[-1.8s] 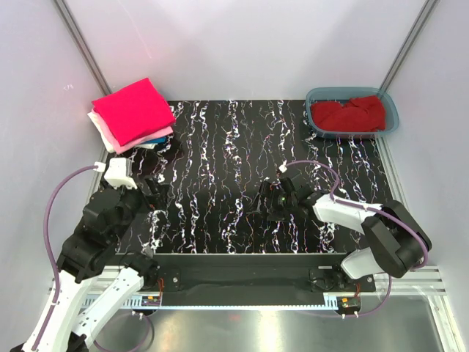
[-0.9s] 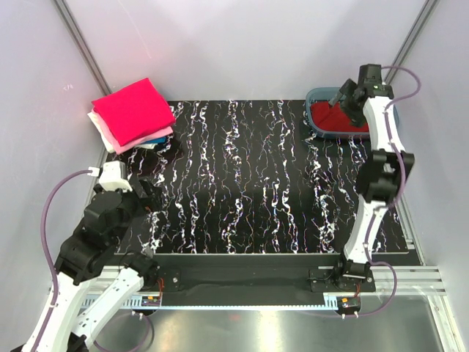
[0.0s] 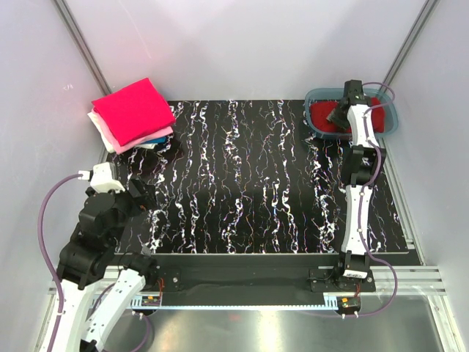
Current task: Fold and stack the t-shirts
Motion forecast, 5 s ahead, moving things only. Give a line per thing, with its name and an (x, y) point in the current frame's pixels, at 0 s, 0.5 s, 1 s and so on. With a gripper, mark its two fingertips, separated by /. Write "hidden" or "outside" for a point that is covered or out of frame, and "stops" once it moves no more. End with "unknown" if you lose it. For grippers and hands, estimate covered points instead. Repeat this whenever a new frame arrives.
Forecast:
dark red t-shirt: (348, 115) (347, 115) (306, 83) (281, 156) (277, 180) (277, 180) (277, 180) (261, 180) (221, 193) (203, 167) (217, 156)
left gripper: (136, 178)/(154, 205) (134, 179)/(152, 205) (133, 179)/(151, 205) (145, 174)/(158, 201) (201, 176)/(206, 206) (228, 179)/(231, 205) (238, 190)/(239, 201) (219, 163)/(218, 167) (198, 144)/(197, 148) (186, 87)/(184, 92) (205, 68)/(204, 72)
right gripper: (329, 118)/(337, 123) (341, 99)/(346, 103) (329, 53)/(332, 58) (319, 128)/(337, 143) (307, 181)/(330, 201) (298, 197)/(320, 216) (294, 201)/(316, 219) (296, 194)/(320, 213) (289, 194)/(315, 212) (273, 197)/(299, 210) (258, 202)/(282, 210)

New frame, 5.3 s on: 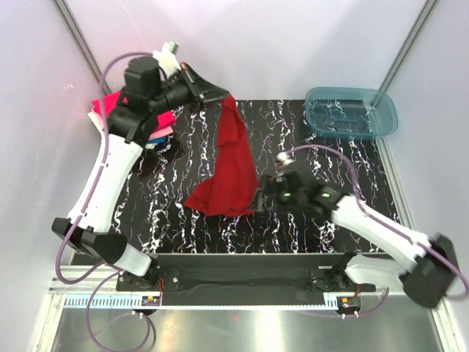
dark red t-shirt: (229, 172) (226, 175) (234, 178) (249, 194) (244, 212) (244, 213) (244, 213) (243, 213) (241, 212) (218, 205) (223, 223)
left gripper: (230, 92)/(229, 96) (218, 98)/(217, 101) (183, 102)/(182, 106) (158, 113)/(155, 118) (169, 159)/(167, 162) (170, 177)/(168, 180) (169, 188)/(166, 191) (166, 187)/(164, 190) (157, 182)/(155, 185) (96, 150)/(95, 155) outside
right gripper: (252, 208)/(273, 212) (240, 201)/(254, 203) (257, 188)/(261, 190) (286, 164)/(292, 169) (279, 185)/(302, 194) (265, 202)/(287, 205) (256, 211)/(270, 212) (263, 206)/(268, 206) (272, 192)/(277, 193) (328, 156)/(330, 161) (397, 163)/(397, 168)

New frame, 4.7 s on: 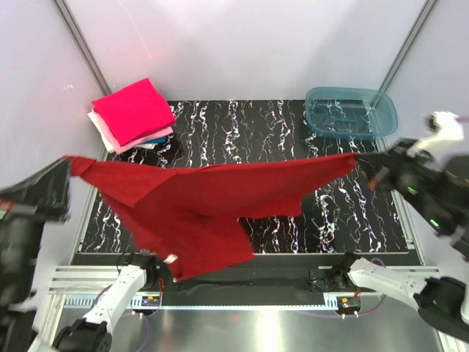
dark red t-shirt: (205, 200) (232, 235) (267, 241) (297, 243) (297, 243) (297, 245) (298, 246) (298, 246) (298, 246) (298, 245) (297, 242)
left gripper: (66, 157)/(70, 161) outside outside (197, 158)/(192, 163) (270, 207)/(262, 224) (299, 227)/(289, 243) (309, 237)/(298, 253) (312, 241)/(305, 251) (313, 243)/(310, 248) (308, 240)/(306, 243) (290, 229)/(288, 233)
right gripper: (355, 155)/(356, 159) (419, 167)/(418, 172) (370, 156)/(372, 159) (317, 144)/(321, 145) (326, 150)/(330, 153) (330, 162)/(334, 165) stops

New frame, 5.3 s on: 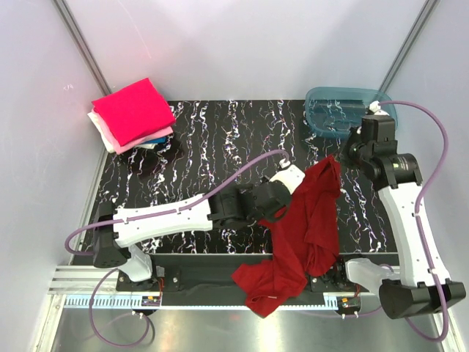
dark red t-shirt: (296, 238) (286, 219) (283, 219) (264, 203) (245, 190) (239, 189) (239, 189) (238, 183) (237, 175) stops
left gripper: (268, 219)/(265, 222) (232, 186)/(230, 191) (142, 157)/(142, 163) (170, 125)/(168, 128) (212, 115)/(221, 117) (212, 137)/(226, 147) (211, 161)/(215, 184) (200, 154)/(204, 180) (195, 138)/(200, 166) (189, 140)/(196, 171) (178, 170)/(185, 203)
right gripper: (337, 157)/(340, 161) (350, 148)/(352, 153) (415, 181)/(412, 185) (374, 159)/(374, 162) (326, 130)/(340, 139) (311, 142)/(334, 155) (287, 169)/(309, 180) (283, 162)/(305, 172) (292, 151)/(315, 161) (296, 163)/(322, 170) (282, 200)/(305, 202)

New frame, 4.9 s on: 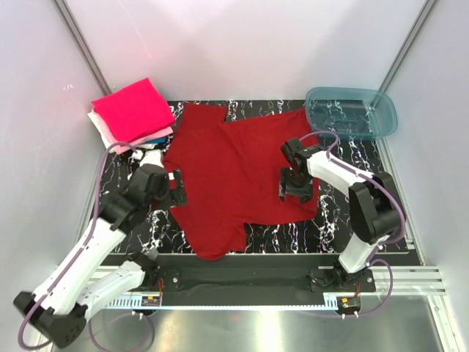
dark red t-shirt: (237, 175) (237, 175) (237, 175) (238, 175) (240, 175) (241, 175) (242, 175) (242, 175) (242, 174) (242, 170) (241, 162)
left gripper: (178, 170)/(185, 203) (178, 171)/(185, 204) (178, 171)/(185, 204) (180, 174)/(187, 207) (196, 198)/(201, 230) (208, 219)/(211, 250) (214, 237)/(215, 260) (215, 250)/(215, 256) (207, 244)/(205, 248) (194, 231)/(191, 234) (188, 202)/(184, 205)
right gripper: (281, 200)/(305, 202) (286, 200)/(303, 202) (296, 200)/(301, 200) (306, 197)/(311, 198) (326, 201)/(329, 203) (339, 203)/(342, 207) (342, 203)/(344, 207) (341, 203)/(343, 207) (340, 202)/(342, 206) (343, 188)/(345, 191) (342, 173)/(344, 176)

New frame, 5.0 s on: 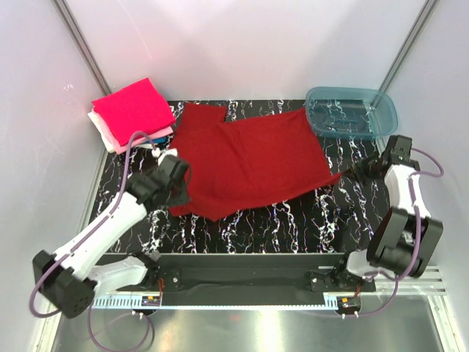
dark red t-shirt: (241, 161) (242, 155) (242, 155) (242, 155) (242, 155) (242, 155) (242, 155) (242, 159) (244, 173) (245, 187) (243, 192)
left gripper: (188, 199)/(184, 202) (181, 177)/(177, 180) (181, 167)/(177, 169) (179, 163)/(172, 164) (164, 154)/(176, 181) (166, 173)/(181, 196) (171, 188)/(178, 200) (171, 199)/(170, 203) (162, 202)/(160, 205) (163, 196)/(164, 204) (170, 136)/(177, 159)
right gripper: (341, 172)/(344, 175) (330, 161)/(332, 164) (326, 151)/(328, 154) (323, 144)/(330, 150) (327, 144)/(348, 165) (323, 168)/(342, 187) (324, 174)/(334, 186) (330, 181)/(332, 185) (337, 196)/(340, 199) (337, 199)/(344, 208) (319, 181)/(340, 206)

